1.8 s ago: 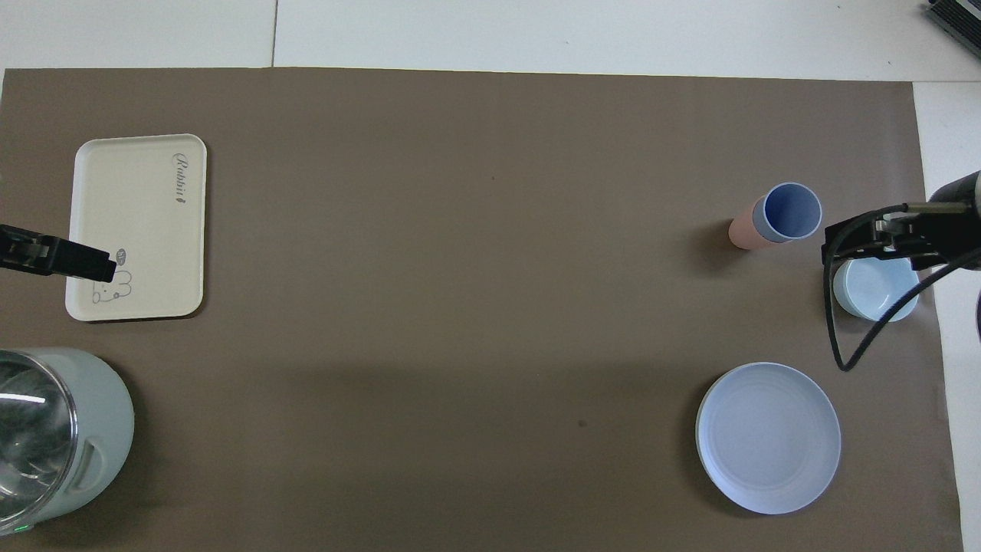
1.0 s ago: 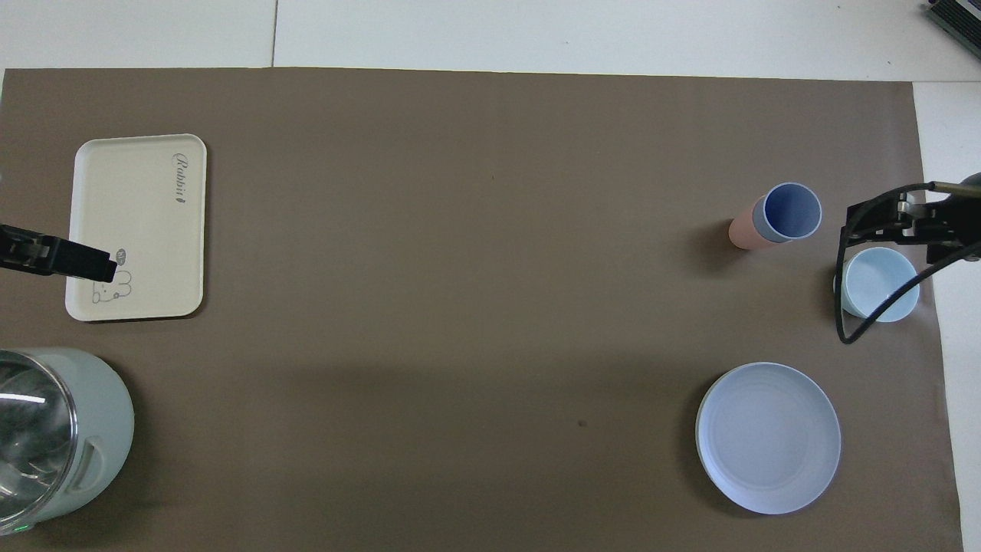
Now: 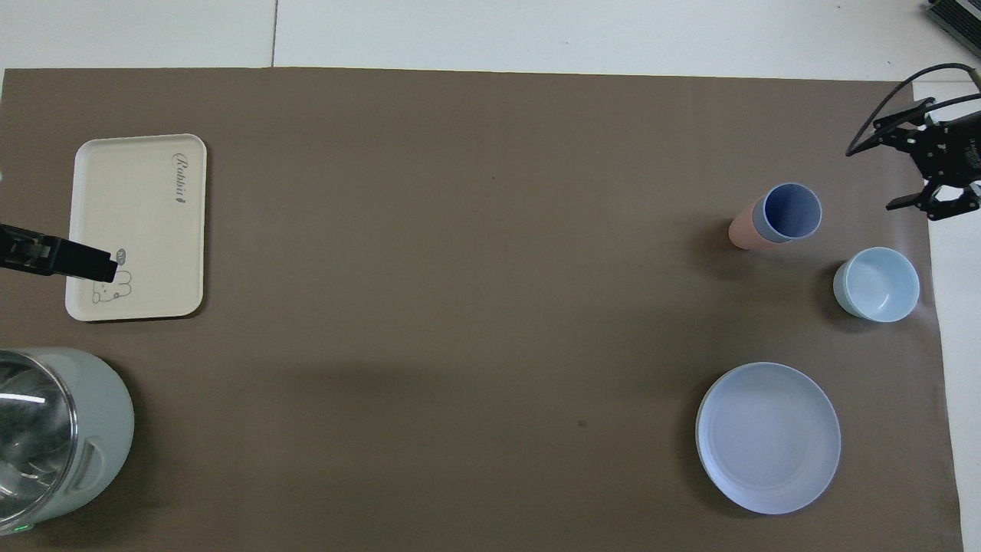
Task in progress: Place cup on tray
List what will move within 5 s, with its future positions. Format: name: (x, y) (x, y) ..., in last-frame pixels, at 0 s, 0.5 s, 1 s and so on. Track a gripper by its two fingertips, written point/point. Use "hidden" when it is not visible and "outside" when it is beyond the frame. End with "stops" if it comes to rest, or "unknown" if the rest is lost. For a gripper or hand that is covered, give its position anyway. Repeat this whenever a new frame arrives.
blue cup: (780, 216) (780, 216) (780, 216) (780, 216) (780, 216) (777, 218) (769, 224) (742, 231) (694, 230) (630, 236) (569, 245)
pink cup: (762, 224) (762, 224) (762, 224) (762, 224) (762, 224) (761, 225) (755, 229) (729, 233) (685, 234) (627, 240) (570, 248)
robot's left gripper: (102, 273)/(16, 259) (102, 273)/(16, 259) (102, 273)/(16, 259) (102, 273)/(16, 259) (102, 273)/(16, 259) (102, 273)/(16, 259) (102, 273)/(16, 259) (102, 273)/(16, 259) (109, 265)/(22, 256) (234, 218)/(155, 238) (343, 190)/(275, 226)
robot's right gripper: (876, 200)/(847, 148) (823, 214)/(810, 161) (790, 246)/(776, 196) (783, 248)/(771, 198) (766, 247)/(757, 197) (756, 252)/(749, 202) (746, 258)/(736, 213) (722, 259)/(710, 212) (664, 267)/(650, 220) (597, 275)/(589, 225) (557, 282)/(551, 229)

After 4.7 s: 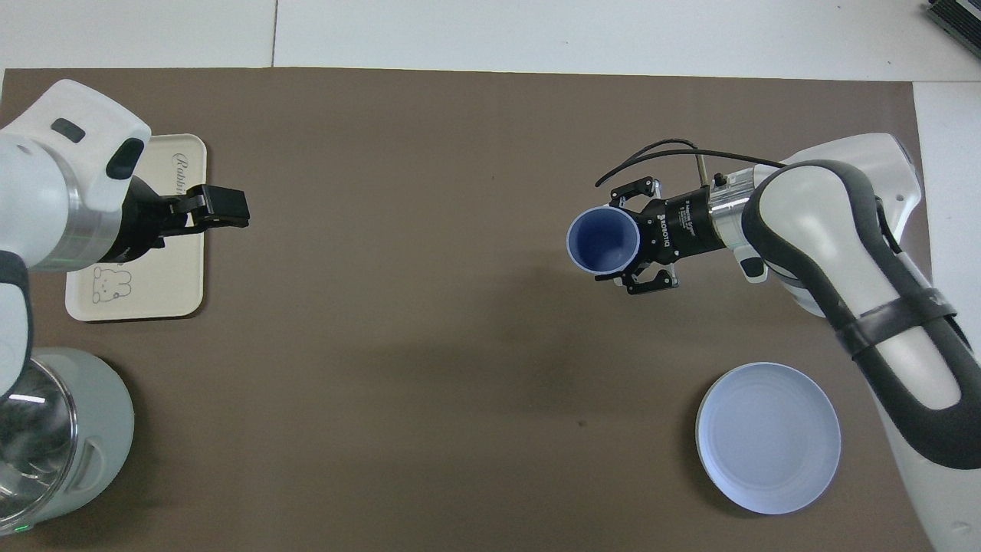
blue cup: (604, 241) (554, 246) (534, 247) (535, 246) (536, 243) (534, 231) (473, 198) (314, 152) (158, 170) (98, 197) (114, 210)
pink cup: (602, 244) (556, 249) (539, 250) (538, 249) (539, 247) (546, 242) (597, 224) (660, 213) (700, 215) (722, 218) (733, 219)
robot's left gripper: (257, 206)/(181, 232) (377, 191)/(312, 229) (478, 215)/(412, 252) (525, 221)/(463, 257) (532, 237)/(491, 259) (511, 240)/(507, 243) (461, 211)/(456, 214) (250, 157)/(246, 161) (54, 183)/(50, 185) (56, 204)/(53, 206) (85, 222)/(79, 224)
robot's right gripper: (584, 277)/(577, 225) (547, 285)/(540, 231) (535, 284)/(528, 229) (535, 284)/(528, 229) (538, 282)/(532, 227) (542, 275)/(536, 220) (582, 259)/(578, 204) (651, 245)/(651, 194) (696, 249)/(695, 203) (700, 242)/(703, 197) (715, 244)/(721, 201)

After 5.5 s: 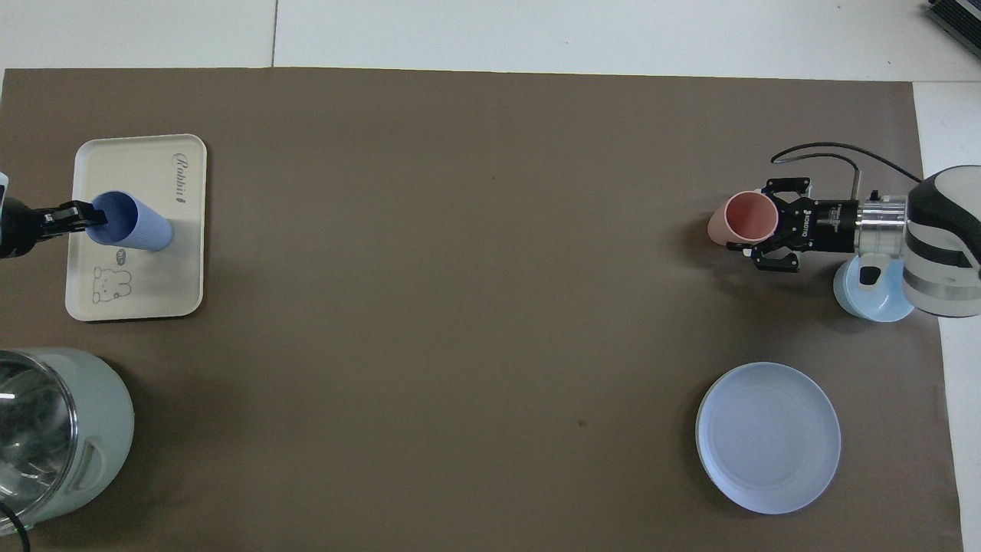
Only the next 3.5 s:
robot's left gripper: (97, 207)/(59, 221) (90, 184)/(22, 186) (103, 234)/(24, 224) (90, 260)/(6, 246) (95, 259)/(8, 259) stops
robot's right gripper: (731, 239)/(740, 198) (757, 250)/(767, 199) (821, 249)/(808, 195) (834, 259)/(799, 211) (837, 265)/(776, 233) (910, 264)/(828, 245) (936, 261)/(846, 245) (930, 266)/(840, 253)

